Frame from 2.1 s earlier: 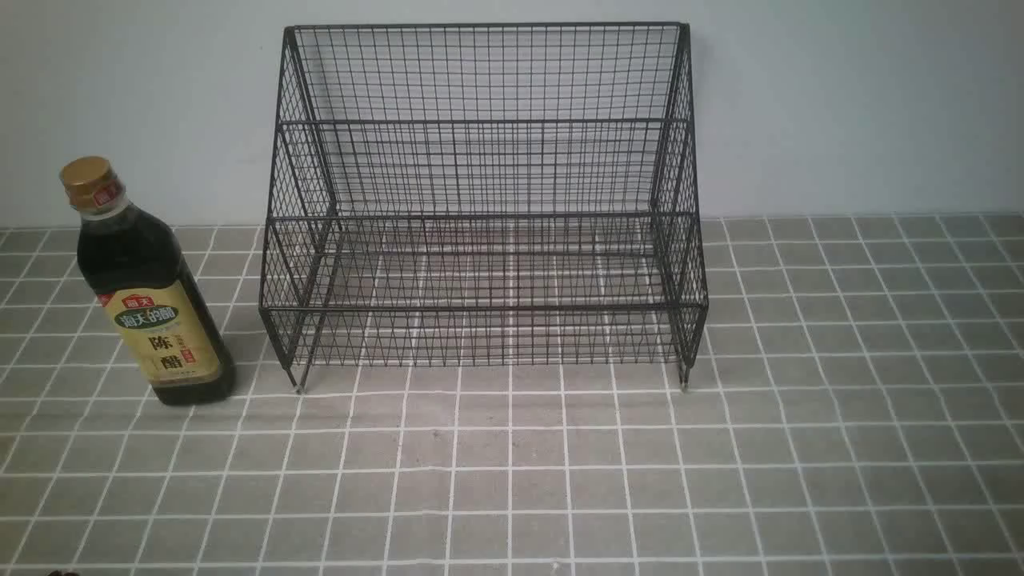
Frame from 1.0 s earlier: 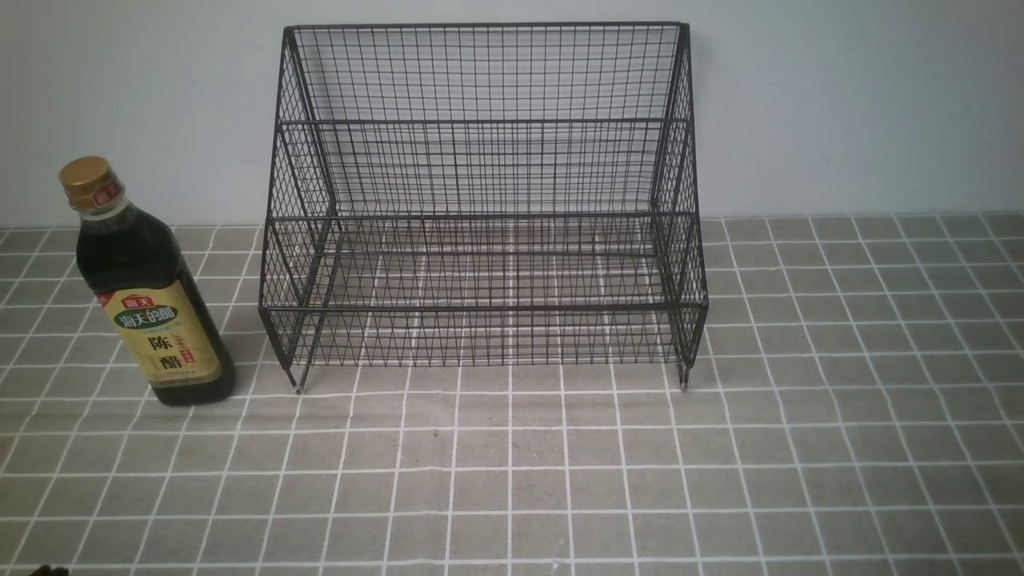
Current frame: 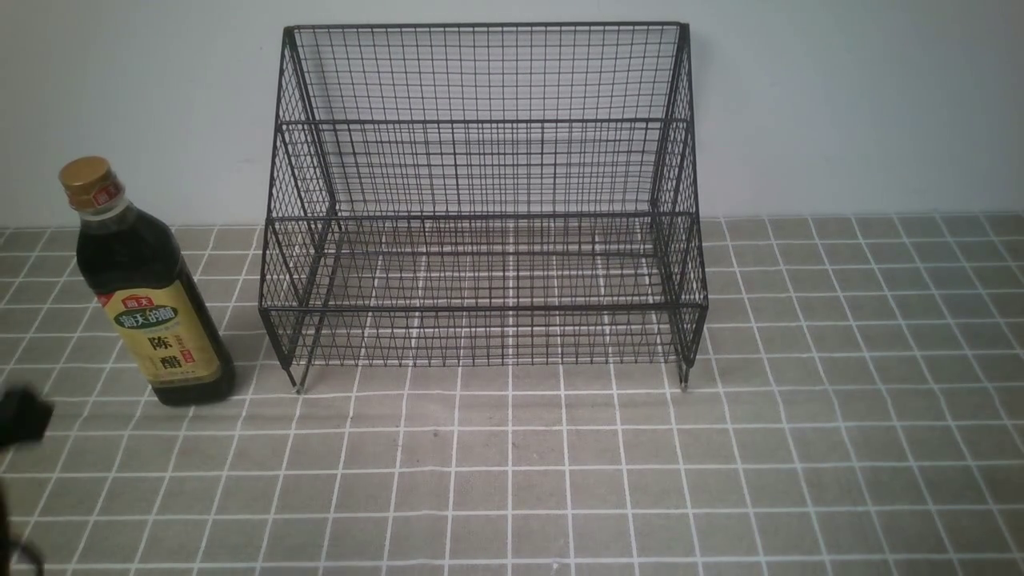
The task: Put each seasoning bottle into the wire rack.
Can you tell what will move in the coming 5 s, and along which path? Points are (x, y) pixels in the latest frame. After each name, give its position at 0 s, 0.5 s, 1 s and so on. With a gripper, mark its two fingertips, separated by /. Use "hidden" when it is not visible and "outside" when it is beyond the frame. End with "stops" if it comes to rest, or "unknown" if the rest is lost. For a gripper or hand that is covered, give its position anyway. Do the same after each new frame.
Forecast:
dark vinegar bottle with yellow label: (150, 296) (150, 296) (150, 296) (152, 294) (160, 250) (220, 143) (314, 174) (329, 219) (338, 237) stops
robot's left gripper: outside outside/(79, 113) (14, 146)/(115, 137) (81, 183)/(135, 176) (99, 102)/(147, 95) outside (277, 13)/(322, 10) (313, 90)/(354, 92) (270, 64)/(358, 77) outside outside

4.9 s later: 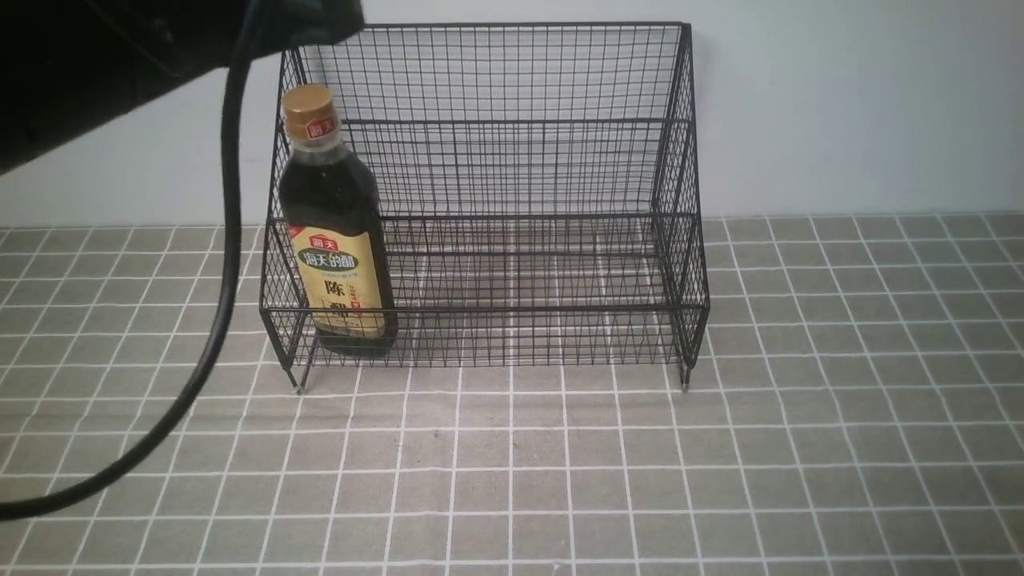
robot's left gripper: outside (438, 215)/(438, 215) (353, 264)/(353, 264) (365, 259)/(365, 259) (363, 241)/(363, 241) (358, 297)/(358, 297) (184, 220)/(184, 220) outside outside outside outside

